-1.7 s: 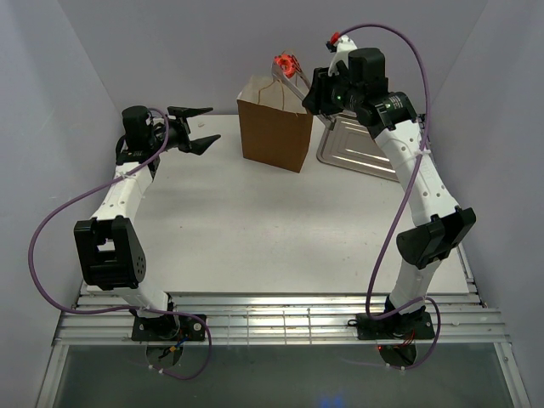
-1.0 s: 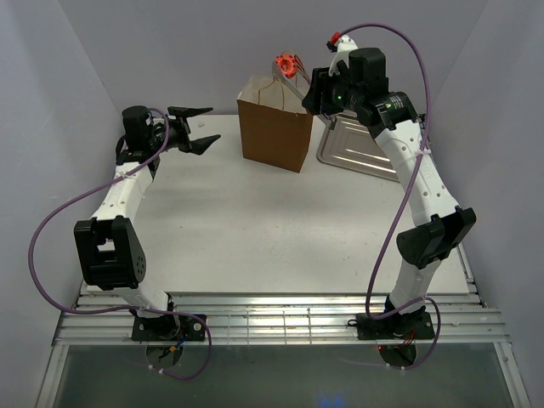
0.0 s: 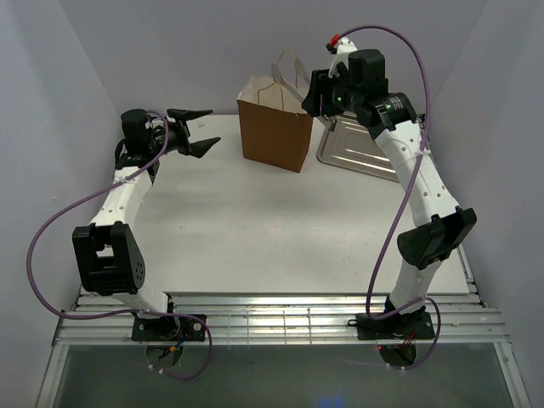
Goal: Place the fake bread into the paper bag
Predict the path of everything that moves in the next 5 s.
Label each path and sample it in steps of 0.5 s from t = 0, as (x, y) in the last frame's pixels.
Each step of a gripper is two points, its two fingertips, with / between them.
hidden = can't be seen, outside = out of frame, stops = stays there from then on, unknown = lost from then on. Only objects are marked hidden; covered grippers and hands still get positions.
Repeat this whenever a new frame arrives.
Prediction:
metal tongs: (305, 94) (321, 86) (360, 106) (380, 136) (379, 149) (380, 148) (382, 143) (384, 139) (384, 138) stops
robot's left gripper: (220, 137)/(212, 112) (220, 138)/(214, 113) (220, 139)/(214, 114) (221, 139)/(214, 113) (220, 142)/(213, 117) (217, 141)/(209, 116) (217, 130)/(210, 105) (217, 122)/(211, 96) stops
robot's right gripper: (303, 104)/(317, 101) (314, 99)/(329, 96) (360, 105)/(376, 107) (376, 144)/(389, 151) (371, 159)/(385, 166) (374, 157)/(390, 164) (375, 152)/(391, 159) (378, 143)/(393, 150) (379, 142)/(394, 148) (379, 140)/(392, 146) (379, 138)/(390, 144)

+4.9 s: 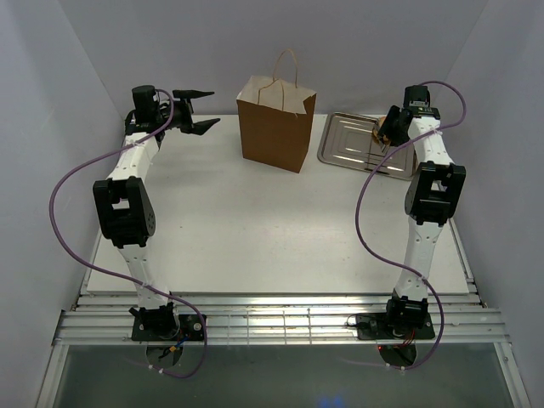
orange bagel: (385, 127) (384, 121) (383, 119) (373, 115) (357, 98) (331, 73) (299, 60) (285, 59) (284, 59) (284, 60) (283, 87)
metal tongs: (383, 135) (385, 129) (385, 127) (376, 124) (363, 110) (342, 92) (316, 83) (305, 83) stops
robot's left gripper: (219, 118)/(213, 94) (219, 119)/(214, 94) (218, 118)/(212, 93) (221, 125)/(216, 100) (223, 130)/(219, 103) stops
robot's right gripper: (379, 139)/(390, 144) (380, 135)/(390, 140) (383, 127)/(393, 132) (375, 128)/(385, 133) (360, 112)/(371, 116) (339, 98)/(350, 101) (309, 91)/(321, 90) (303, 94)/(315, 92) (300, 95)/(314, 92) stops

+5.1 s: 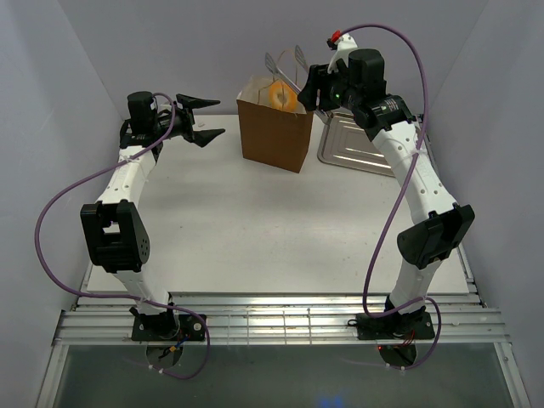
metal tongs: (304, 84) (304, 84) (327, 93) (363, 136) (346, 166) (335, 181) (328, 194) (324, 208) (323, 217) stops
robot's left gripper: (225, 129)/(220, 102) (225, 129)/(221, 102) (232, 129)/(229, 103) (243, 138)/(241, 111) (242, 139)/(239, 113) (239, 135)/(235, 109) (239, 134)/(235, 107) (239, 134)/(235, 108) (247, 142)/(244, 116) (243, 155)/(240, 128) (236, 189)/(243, 166)
robot's right gripper: (298, 96)/(315, 93) (298, 96)/(315, 93) (320, 105)/(339, 102) (354, 146)/(375, 145) (338, 173)/(356, 172) (325, 188)/(340, 187) (320, 201)/(335, 200) (318, 219)/(335, 218) (316, 227)/(339, 226) (317, 220)/(340, 218) (330, 232)/(354, 232)

